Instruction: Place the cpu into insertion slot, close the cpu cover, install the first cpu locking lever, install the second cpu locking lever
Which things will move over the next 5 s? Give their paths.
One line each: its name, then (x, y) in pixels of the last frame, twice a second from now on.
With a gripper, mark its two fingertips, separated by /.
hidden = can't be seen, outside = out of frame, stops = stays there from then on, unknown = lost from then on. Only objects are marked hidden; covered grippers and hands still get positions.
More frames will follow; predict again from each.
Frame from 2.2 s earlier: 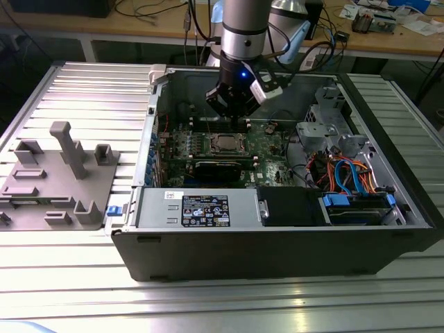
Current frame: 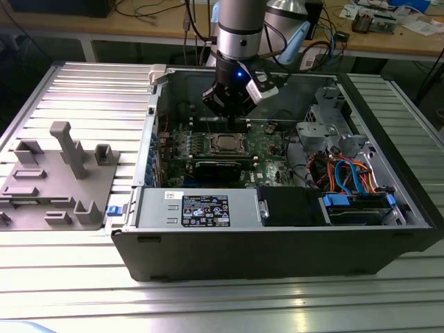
gripper: (229, 127)/(229, 127) (227, 127)/(227, 127) (223, 127)/(223, 127) (222, 127)/(221, 127) (222, 125)/(222, 125) (222, 125)/(221, 125) (221, 125)/(221, 125) stops

